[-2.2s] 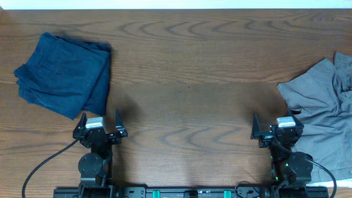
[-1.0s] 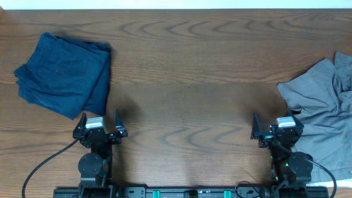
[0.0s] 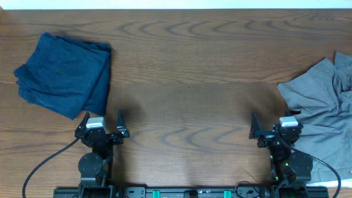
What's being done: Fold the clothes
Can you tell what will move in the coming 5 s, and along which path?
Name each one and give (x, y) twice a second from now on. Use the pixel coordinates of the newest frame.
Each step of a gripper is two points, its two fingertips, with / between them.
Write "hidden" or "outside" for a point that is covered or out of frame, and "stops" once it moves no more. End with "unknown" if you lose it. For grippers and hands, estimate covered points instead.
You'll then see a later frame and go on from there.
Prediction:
gray shorts: (327, 119) (327, 119) (327, 119) (327, 119) (325, 116) (314, 101) (304, 87) (304, 87) (304, 87) (292, 87) (280, 87)
robot's left gripper: (89, 113)/(119, 110) (96, 117)/(124, 115) (102, 112)/(130, 111) (106, 113)/(133, 111) (106, 113)/(133, 111) (106, 110)/(133, 109) (106, 110)/(133, 109) (117, 100)/(142, 99) (122, 108)/(145, 104) stops
robot's right gripper: (253, 113)/(284, 110) (251, 112)/(280, 110) (255, 104)/(282, 105) (270, 92)/(295, 93) (291, 98)/(291, 98) (278, 24)/(282, 26) (260, 57)/(278, 71) (273, 92)/(298, 103) (237, 111)/(260, 114) (249, 119)/(249, 119) (189, 102)/(193, 101)

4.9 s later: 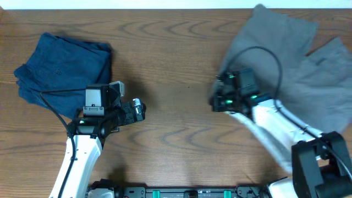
gray shorts: (283, 86) (271, 89) (260, 91) (256, 92) (232, 84) (209, 79) (204, 79) (204, 79) (203, 80) stops
robot's left gripper: (122, 111)/(145, 106) (122, 110)/(145, 105) (148, 99)/(169, 96) (171, 98)/(191, 97) (173, 77)/(173, 77) (133, 74)/(152, 62) (131, 132)/(154, 121) (151, 132)/(156, 130) (143, 134)/(147, 131) stops
robot's right gripper: (208, 101)/(208, 101) (186, 107)/(208, 104) (249, 104)/(274, 113) (255, 108)/(281, 119) (255, 109)/(281, 120) (255, 110)/(281, 122) (266, 117)/(291, 132) (272, 118)/(296, 137) (261, 119)/(281, 137) (251, 109)/(259, 117) (286, 84)/(287, 85)

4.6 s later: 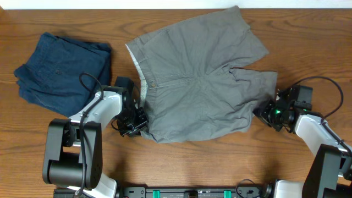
robot's left gripper: (143, 134)/(148, 131) (143, 134)/(148, 131) (143, 134)/(148, 131) (143, 134)/(148, 131) (143, 134)/(148, 132) (143, 134)/(148, 132) (143, 134)/(148, 132) (143, 135)/(148, 132) (143, 135)/(148, 132) (137, 138)/(148, 132) (130, 130)/(141, 117)
robot's right gripper: (255, 111)/(256, 112) (285, 87)/(293, 93) (261, 106)/(274, 114) (266, 96)/(266, 96) (281, 85)/(295, 91) (265, 109)/(278, 116) (249, 104)/(255, 106) (266, 107)/(266, 107) (272, 110)/(287, 117) (262, 126)/(282, 141) (265, 118)/(283, 140)

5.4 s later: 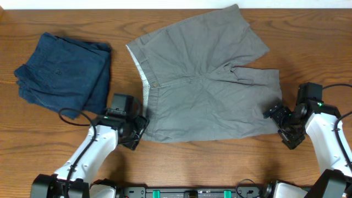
gray shorts: (203, 81) (203, 81) (203, 81) (201, 85) (201, 87) (204, 91) (212, 93) (214, 92) (210, 85) (206, 84) (206, 84)
robot's left gripper: (138, 140)/(147, 124) (143, 142)/(153, 126) (150, 134)/(151, 132) (148, 139)/(149, 138) (147, 143)/(148, 142) (145, 146)/(147, 146) (145, 137)/(145, 137) (144, 115)/(145, 115) (138, 93)/(138, 92) (127, 69)/(136, 60) (138, 92)/(146, 84)
robot's right gripper: (266, 117)/(282, 139) (266, 117)/(282, 139) (266, 118)/(283, 140) (262, 123)/(278, 144) (269, 127)/(271, 129) (282, 136)/(282, 136) (308, 125)/(308, 125) (311, 78)/(311, 78) (277, 53)/(277, 53) (243, 41)/(262, 45) (254, 71)/(264, 74)

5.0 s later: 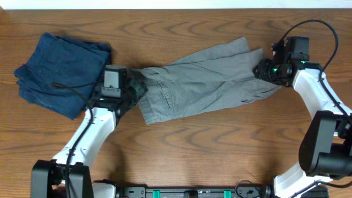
gray shorts: (206, 84) (206, 85) (213, 104) (214, 103) (215, 103) (215, 102) (216, 102) (216, 102) (216, 102) (213, 100) (213, 100)
robot's left gripper: (138, 92)/(146, 84) (150, 106)/(159, 99) (151, 131)/(158, 128) stops
robot's right gripper: (254, 71)/(264, 74) (252, 92)/(262, 95) (269, 116)/(280, 121) (265, 86)/(282, 93) (256, 91)/(259, 92) (248, 56)/(262, 60) (251, 79)/(260, 83) (246, 91)/(256, 95) (244, 89)/(255, 93) (240, 49)/(249, 53) (236, 50)/(242, 53)

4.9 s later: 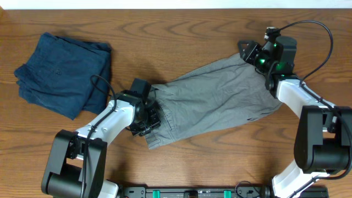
gray shorts: (213, 100) (213, 100) (213, 100) (212, 100) (209, 99) (208, 98) (204, 100) (206, 104) (210, 106) (212, 106) (215, 106)
robot's left gripper: (151, 130)/(158, 126) (139, 130)/(156, 122) (135, 126)/(153, 117) (148, 122)/(160, 116) (153, 124)/(165, 120) (153, 125)/(165, 121) (130, 113)/(148, 104) (132, 105)/(148, 96) (136, 115)/(154, 105) (134, 129)/(154, 114) (152, 125)/(156, 122)
robot's right gripper: (238, 44)/(245, 47) (240, 84)/(250, 88) (246, 86)/(253, 88) (243, 79)/(243, 79) (239, 58)/(239, 58) (238, 56)/(239, 57) (246, 85)/(253, 86) (254, 104)/(259, 105) (263, 114)/(267, 116) (256, 90)/(267, 94) (253, 92)/(264, 95)

